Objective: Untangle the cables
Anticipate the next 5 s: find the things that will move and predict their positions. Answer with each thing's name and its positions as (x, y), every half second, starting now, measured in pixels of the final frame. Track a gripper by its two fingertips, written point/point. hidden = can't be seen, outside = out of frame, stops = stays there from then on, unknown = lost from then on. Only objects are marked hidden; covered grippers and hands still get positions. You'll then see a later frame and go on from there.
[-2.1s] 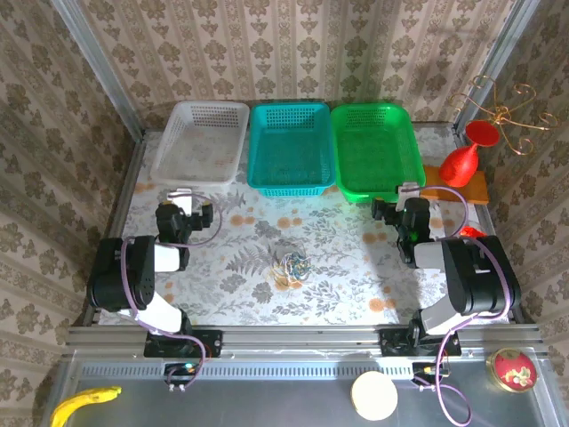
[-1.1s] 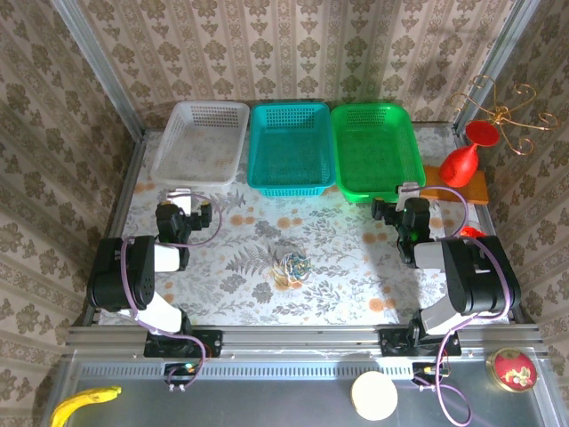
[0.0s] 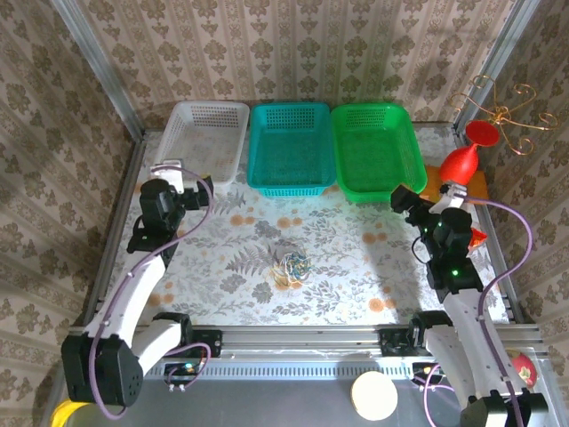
yellow cable: (286, 274) (286, 274) hidden hidden hidden (284, 276) (278, 251) (279, 230) (290, 220) (297, 216) (296, 219)
yellow cable: (282, 274) (282, 274) hidden hidden hidden (282, 278) (273, 257) (265, 250) (263, 257) stops
thin black cable: (283, 265) (283, 265) hidden hidden hidden hidden (267, 238) (261, 242) (257, 245) stops
white cable: (293, 268) (293, 268) hidden hidden hidden (290, 271) (280, 253) (278, 241) (291, 243) (305, 247) (309, 249)
tangle of blue, white and yellow cables: (296, 267) (296, 267) hidden hidden hidden (293, 269) (283, 252) (281, 241) (293, 241) (306, 244) (309, 247)
robot's left gripper: (169, 178)/(204, 177) (191, 208)/(222, 204) (168, 210)/(196, 196) (157, 210)/(181, 193) (161, 209)/(183, 191) (163, 209)/(185, 192) (196, 207)/(220, 197) (229, 209)/(253, 207) (237, 202)/(262, 207) (248, 189)/(269, 199) (276, 189)/(292, 204)
robot's right gripper: (401, 185)/(429, 196) (312, 237)/(334, 229) (268, 288)/(282, 264) (262, 292)/(270, 264) (263, 287)/(267, 262) (264, 266)/(265, 265) (269, 217)/(269, 217) (285, 195)/(286, 195) (293, 181)/(294, 181) (297, 178)/(298, 177) (296, 173)/(297, 173)

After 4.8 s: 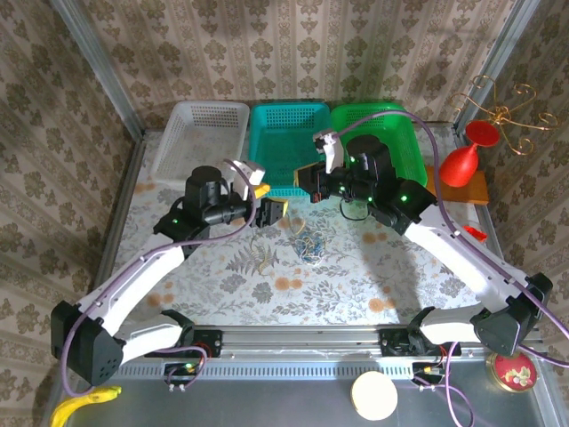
yellow cable: (296, 219) (297, 219) (293, 211) (264, 172) (195, 142) hidden hidden (220, 160) stops
yellow cable: (262, 259) (262, 259) (262, 259) (262, 259) (262, 259) (262, 259) (262, 259) (262, 259) (264, 260) (270, 251) (274, 236)
thin black cable: (257, 246) (257, 246) (257, 246) (257, 246) (257, 246) (257, 246) (257, 246) (257, 246) (260, 247) (268, 236) (275, 217)
robot's left gripper: (270, 189)/(286, 203) (282, 189)/(297, 203) (296, 190)/(300, 195) (266, 170)/(267, 170) (183, 133)/(183, 133) (184, 155)/(200, 149) (197, 145)/(224, 141) (214, 211)/(237, 201) (210, 211)/(232, 199) (211, 211)/(233, 199) (250, 212)/(266, 202)
robot's right gripper: (296, 173)/(297, 173) (295, 174)/(295, 174) (291, 179)/(292, 179) (294, 182)/(309, 178) (308, 212)/(325, 211) (300, 234)/(317, 230) (276, 256)/(292, 248) (261, 259)/(276, 251) (257, 255)/(267, 250) (275, 238)/(275, 238) (274, 227)/(275, 227)

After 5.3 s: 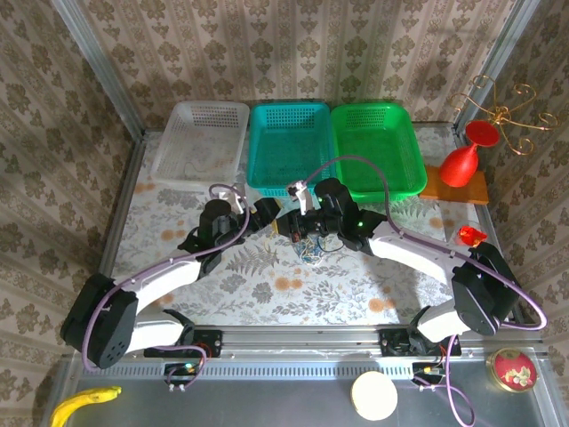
yellow cable: (271, 237) (270, 236) (270, 233) (268, 232) (268, 231) (259, 219) (238, 196) (216, 173) (204, 159) hidden (201, 157)
thin black cable: (275, 213) (276, 212) (277, 208) (274, 207) (273, 210) (260, 204) (231, 189) (202, 174) (184, 165) hidden (193, 168)
robot's left gripper: (267, 212)/(280, 203) (266, 207)/(275, 198) (267, 206)/(273, 195) (271, 199)/(273, 190) (271, 197)/(272, 194) (266, 192)/(267, 192) (211, 134)/(211, 134) (192, 124)/(193, 123) (192, 142)/(215, 132) (217, 137)/(246, 138) (243, 202)/(272, 205)
robot's right gripper: (273, 225)/(273, 225) (276, 225)/(277, 224) (275, 216)/(275, 216) (271, 217)/(272, 216) (273, 221)/(273, 221) (273, 225)/(275, 224) (280, 240)/(287, 239) (303, 221)/(319, 220) (329, 219)/(352, 218) (332, 223)/(362, 222) (328, 236)/(347, 235)

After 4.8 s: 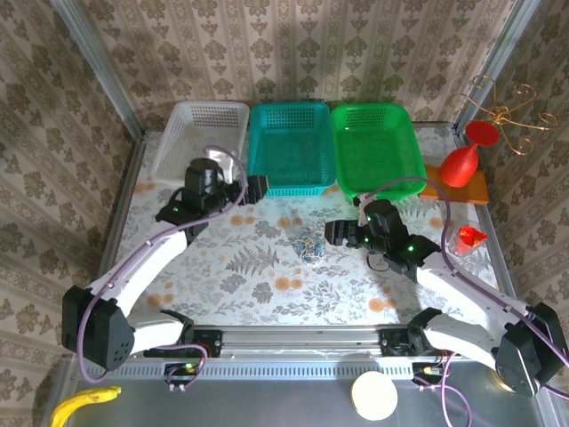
robot's left gripper: (233, 176)/(263, 179) (239, 215)/(267, 214) (238, 214)/(267, 212) (239, 214)/(267, 211) (240, 217)/(267, 215) (241, 217)/(268, 215) (241, 217)/(269, 215) (245, 223)/(271, 223) (245, 223)/(271, 222) (245, 223)/(271, 222) (250, 226)/(275, 227)
robot's right gripper: (329, 227)/(354, 225) (326, 247)/(341, 247) (314, 256)/(326, 255) (312, 245)/(313, 245) (310, 237)/(323, 236) (318, 248)/(326, 248) (316, 244)/(317, 244) (305, 233)/(314, 233) (316, 247)/(330, 247) (322, 249)/(323, 249) (295, 225)/(296, 225)

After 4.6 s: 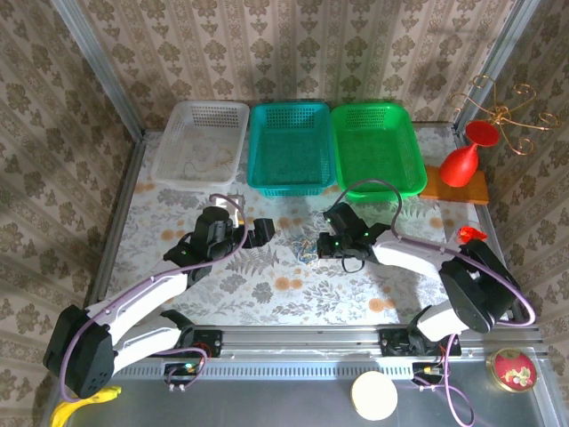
white cable: (308, 251) (300, 248) (293, 245) (294, 245) (295, 240) (294, 230) (294, 232) (291, 229) (290, 219) (286, 210) (279, 203)
tangle of blue, white and yellow cables: (307, 251) (299, 250) (291, 248) (292, 249) (293, 246) (293, 241) (293, 244) (290, 245) (286, 240) (283, 238) (281, 239)
robot's left gripper: (245, 223)/(272, 223) (251, 227)/(275, 228) (259, 230)/(281, 233) (273, 236)/(290, 241) (290, 241)/(291, 241) (282, 242)/(283, 242) (265, 234)/(282, 241) (283, 232)/(296, 239) (290, 241)/(292, 241) (283, 236)/(285, 237) (277, 239)/(278, 240)
robot's right gripper: (320, 248)/(321, 248) (293, 223)/(293, 223) (290, 226)/(291, 226) (290, 227)/(291, 227) (291, 222)/(291, 222) (296, 203)/(296, 203) (294, 206)/(294, 206) (287, 212)/(287, 212) (296, 186)/(296, 186) (297, 184)/(298, 184) (294, 178)/(295, 178)

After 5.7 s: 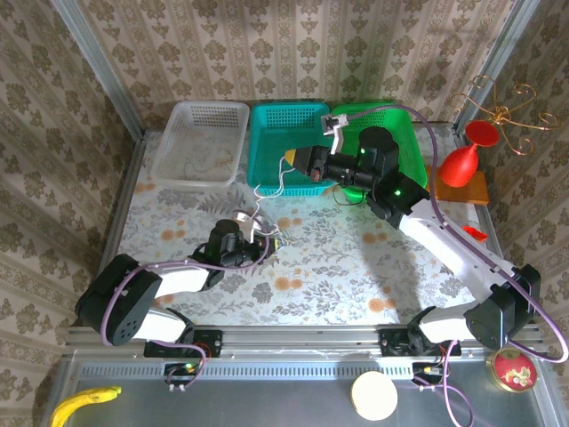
white cable: (269, 192) (279, 190) (288, 189) (289, 192) (289, 192) (290, 191) (290, 189) (290, 191) (288, 197) (280, 181) (272, 155)
robot's left gripper: (275, 240)/(277, 241) (255, 227)/(269, 232) (234, 217)/(253, 220) (258, 216)/(274, 220) (271, 215)/(288, 221) (272, 208)/(285, 212) (274, 208)/(284, 211) (276, 207)/(276, 208) (243, 159)/(244, 159) (255, 130)/(255, 130) (256, 92)/(256, 92)
robot's right gripper: (287, 155)/(288, 155) (302, 153)/(303, 153) (309, 155)/(310, 156) (309, 161)/(309, 161) (309, 162)/(309, 162) (309, 163)/(309, 163) (310, 162)/(310, 163) (310, 162)/(311, 162) (312, 186)/(313, 187) (308, 205)/(310, 205) (305, 210)/(318, 212)

